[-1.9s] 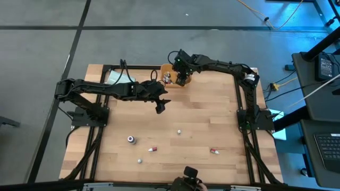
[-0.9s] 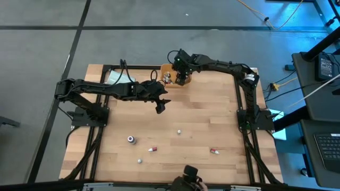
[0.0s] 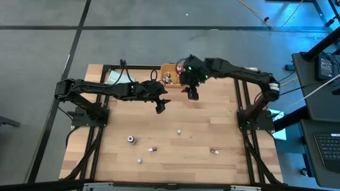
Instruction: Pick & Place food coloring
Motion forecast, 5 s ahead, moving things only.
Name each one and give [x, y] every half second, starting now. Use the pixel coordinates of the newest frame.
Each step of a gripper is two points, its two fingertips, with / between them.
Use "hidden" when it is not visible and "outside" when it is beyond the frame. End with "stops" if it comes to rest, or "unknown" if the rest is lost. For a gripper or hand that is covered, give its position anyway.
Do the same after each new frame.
small green food coloring bottle: [179, 132] [179, 132] [179, 132] [179, 132] [179, 129] [177, 118] hidden hidden hidden hidden hidden
robot's left gripper: [168, 93]/[171, 100] [168, 93]/[171, 100] [168, 93]/[171, 100] [168, 93]/[171, 100] [168, 93]/[171, 101] [166, 96]/[169, 103] [160, 87]/[162, 94] stops
robot's right gripper: [182, 91]/[182, 85] [186, 114]/[184, 108] [182, 126]/[180, 120] [180, 135]/[177, 130] [180, 136]/[178, 133] [177, 122]/[176, 119] [171, 84]/[171, 81] [166, 71]/[167, 68] [166, 77]/[167, 74] stops

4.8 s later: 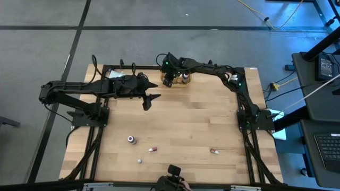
robot's right gripper: [165, 77]/[167, 75] [165, 77]/[167, 75] [166, 75]/[167, 70] [177, 100]/[178, 94] [202, 132]/[203, 126] [212, 152]/[212, 146] [212, 153]/[212, 147] [213, 154]/[213, 150] [203, 145]/[204, 142] [178, 108]/[178, 105] [168, 68]/[169, 66]

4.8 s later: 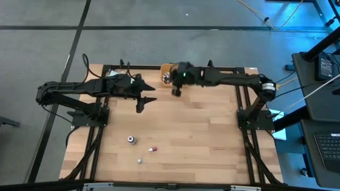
robot's left gripper: [156, 90]/[157, 98] [158, 84]/[159, 93] [158, 81]/[159, 90] [157, 81]/[159, 90] [157, 82]/[159, 90] [157, 82]/[159, 90] [157, 82]/[159, 90] [157, 93]/[156, 102] [152, 113]/[150, 123] [135, 128]/[137, 136] [138, 134]/[142, 142]
robot's right gripper: [169, 83]/[170, 80] [167, 63]/[168, 61] [165, 72]/[166, 70] [165, 77]/[167, 74] [166, 77]/[167, 75] [165, 77]/[167, 74] [155, 87]/[156, 82] [161, 99]/[161, 95] [179, 104]/[180, 100] [180, 113]/[181, 109] [179, 118]/[180, 114]

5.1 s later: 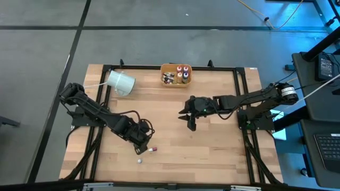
large dark food coloring bottle: hidden hidden hidden hidden hidden hidden [168, 111] [177, 95] [177, 94] hidden hidden
robot's left gripper: [139, 135]/[143, 142] [130, 132]/[136, 138] [128, 134]/[134, 140] [128, 137]/[134, 142] [130, 138]/[133, 142] [139, 132]/[142, 135] [163, 105]/[165, 108] [173, 88]/[174, 91] [174, 90]/[175, 93] [175, 92]/[175, 95] [175, 91]/[175, 96]
robot's right gripper: [178, 118]/[179, 114] [178, 118]/[178, 114] [178, 118]/[178, 114] [178, 118]/[178, 114] [178, 118]/[178, 113] [181, 116]/[181, 111] [192, 105]/[193, 100] [194, 96]/[196, 92] [196, 91]/[198, 87] stops

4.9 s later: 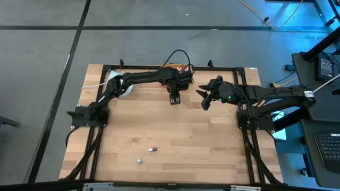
robot's left gripper: [175, 92]/[175, 96] [173, 88]/[174, 93] [166, 104]/[167, 111] [154, 133]/[154, 140] [156, 148]/[157, 155] [155, 147]/[156, 153] [153, 146]/[154, 151] [154, 146]/[155, 148] [161, 112]/[162, 114] [172, 74]/[173, 76] [170, 76]/[172, 77]
robot's right gripper: [196, 90]/[199, 87] [196, 92]/[199, 88] [195, 98]/[196, 94] [194, 101]/[196, 97] [194, 102]/[196, 98] [196, 104]/[197, 100] [196, 104]/[197, 100] [197, 104]/[198, 100] [197, 102]/[198, 98] [198, 94]/[200, 90] [199, 90]/[202, 86]

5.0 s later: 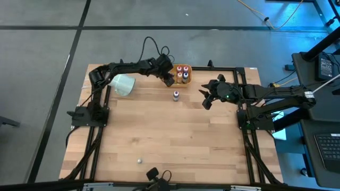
robot's left gripper: [170, 76]/[172, 77] [170, 77]/[171, 79] [170, 77]/[171, 79] [169, 75]/[172, 78] [165, 79]/[167, 84] [148, 117]/[150, 121] [140, 140]/[144, 145] [134, 152]/[140, 159] [141, 152]/[147, 159] [140, 159]/[146, 166] [140, 159]/[145, 166]

